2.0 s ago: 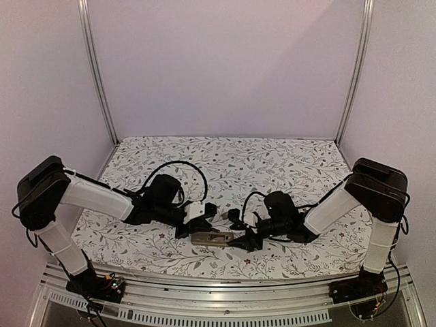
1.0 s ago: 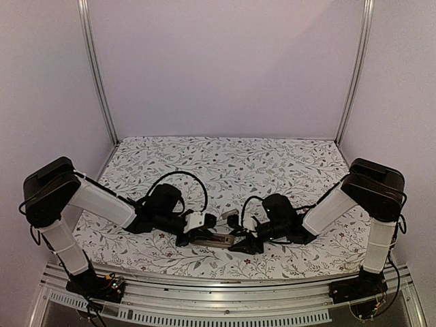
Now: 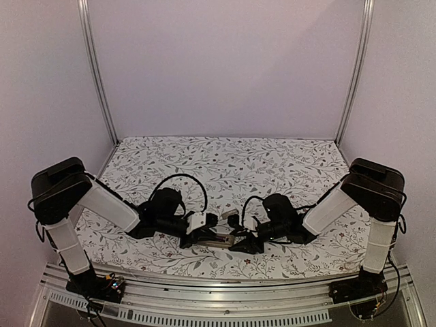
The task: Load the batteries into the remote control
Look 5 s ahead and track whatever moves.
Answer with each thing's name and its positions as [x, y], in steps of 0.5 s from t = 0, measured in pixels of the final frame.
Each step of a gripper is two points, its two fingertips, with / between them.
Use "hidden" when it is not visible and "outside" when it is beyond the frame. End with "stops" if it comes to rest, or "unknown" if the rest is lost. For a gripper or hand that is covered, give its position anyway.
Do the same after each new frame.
robot's left gripper: [215, 236]/[215, 237] [217, 231]/[217, 237] [216, 232]/[216, 238] [215, 229]/[214, 240] [207, 224]/[206, 229] [207, 234]/[206, 238] [209, 236]/[209, 238] [212, 235]/[212, 238] [211, 204]/[211, 219] [172, 168]/[184, 174] [172, 191]/[184, 190]
robot's right gripper: [229, 249]/[230, 236] [229, 249]/[230, 236] [229, 248]/[230, 236] [229, 248]/[229, 236] [228, 247]/[229, 235] [227, 246]/[228, 234] [227, 246]/[228, 234] [228, 246]/[228, 234] [227, 248]/[230, 228] [227, 233]/[231, 208] [229, 223]/[237, 198]

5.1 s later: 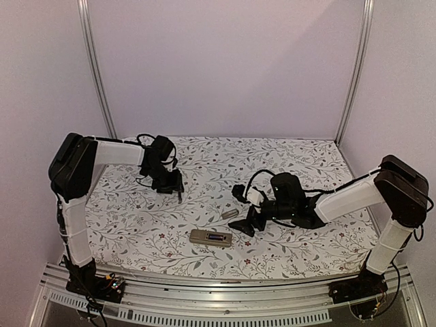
purple battery: [180, 196] [180, 196] [181, 197] [190, 173] [207, 132] [210, 139] [217, 145] [218, 150] [217, 151] [224, 156] [231, 166]
robot's left gripper: [172, 193]/[183, 191] [175, 197]/[185, 196] [179, 197]/[180, 197] [190, 182]/[191, 182] [206, 131]/[207, 132] [206, 143]/[206, 145] [217, 149]/[217, 151] [216, 151]/[216, 153] [216, 154]/[216, 155] [214, 150]/[218, 164] [202, 166]/[206, 195]
robot's right gripper: [230, 225]/[238, 200] [230, 224]/[239, 200] [234, 227]/[243, 203] [241, 205]/[254, 182] [253, 155]/[263, 131] [226, 156]/[230, 130] [225, 142]/[234, 129] [217, 150]/[225, 147] [216, 151]/[219, 150] [218, 152]/[219, 152] [235, 166]/[235, 165]

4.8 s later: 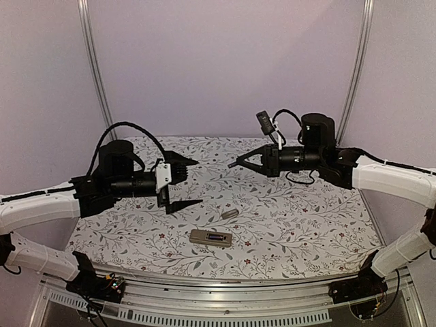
purple battery: [234, 164] [226, 170] [224, 172] [226, 174] [227, 185] [226, 186] [227, 187] [230, 203] [229, 227] [232, 222] [235, 216]
robot's left gripper: [198, 164]/[202, 200] [211, 169]/[215, 190] [218, 172]/[220, 179] [219, 174]/[220, 176] [218, 186]/[218, 187] [217, 188]/[217, 189] [218, 188]/[218, 189] [213, 186]/[214, 216] [203, 220]/[202, 243] [202, 222]/[207, 247] [199, 230]/[206, 252]
robot's right gripper: [237, 162]/[237, 162] [229, 170]/[229, 169] [228, 168]/[228, 168] [229, 175]/[229, 170] [240, 182]/[241, 165] [236, 192]/[235, 178] [231, 188]/[230, 184] [234, 199]/[234, 197] [231, 227]/[232, 226] [236, 221]/[237, 220] [241, 214]/[241, 213]

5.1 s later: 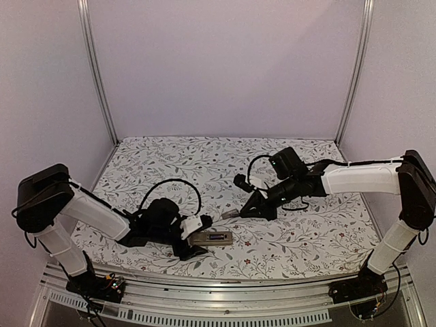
purple battery: [235, 215] [233, 217] [227, 220] [226, 227] [224, 233] [221, 234] [219, 235] [217, 236] [217, 236] hidden hidden
robot's left gripper: [200, 231]/[206, 252] [194, 238]/[201, 256] [194, 236]/[200, 253] [194, 238]/[199, 254] [194, 239]/[199, 253] stops
robot's right gripper: [241, 214]/[242, 213] [242, 221]/[242, 219] [232, 222]/[232, 220] [229, 231]/[229, 229] [229, 231]/[228, 229] [229, 232]/[228, 230] [225, 234]/[224, 233] [227, 232]/[226, 231] [230, 230]/[229, 228] [225, 231]/[224, 230] [224, 231]/[223, 229]

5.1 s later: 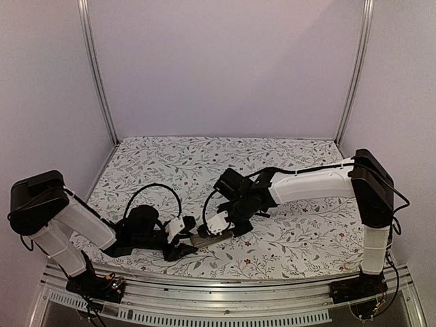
purple battery: hidden [214, 221] [212, 221] [212, 220] [209, 217] [212, 214] [226, 201] [231, 200] [231, 201] [238, 191] [248, 178]
robot's left gripper: [193, 236]/[197, 249] [199, 221]/[204, 239] [206, 216]/[209, 226] [208, 220]/[208, 221] [205, 216]/[206, 218] [209, 216]/[209, 217] [224, 201]/[225, 202] [227, 202]/[227, 203] [227, 202]/[227, 203] [218, 189]/[227, 212] [203, 212]/[217, 231]
robot's right gripper: [224, 230]/[223, 228] [219, 219]/[218, 218] [215, 219]/[215, 217] [216, 219]/[216, 217] [227, 194]/[230, 179] [224, 215]/[222, 199] [231, 205]/[228, 183] [237, 205]/[235, 189] [237, 202]/[236, 195] [238, 199]/[238, 198] [253, 174]/[254, 174]

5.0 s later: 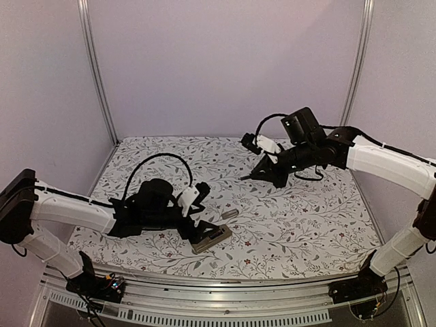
purple battery: [215, 234] [215, 234] [215, 234] [219, 238] [222, 243] stops
purple battery: [247, 177] [263, 197] [258, 197] [246, 202] [231, 237] [230, 239] [229, 241] [226, 242] [225, 242] stops
robot's left gripper: [204, 209]/[218, 229] [196, 237]/[209, 258] [195, 235]/[206, 253] [200, 238]/[203, 251] [204, 240]/[204, 254] [204, 236]/[205, 257] [202, 238]/[203, 255] stops
robot's right gripper: [252, 176]/[253, 175] [267, 194]/[268, 193] [261, 194]/[262, 193] [250, 200]/[250, 199] [234, 232]/[234, 231] [233, 235]/[233, 234] [235, 236]/[235, 235] [234, 239]/[234, 238] [233, 239]/[232, 238] [228, 242]/[228, 241] [227, 243]/[227, 242]

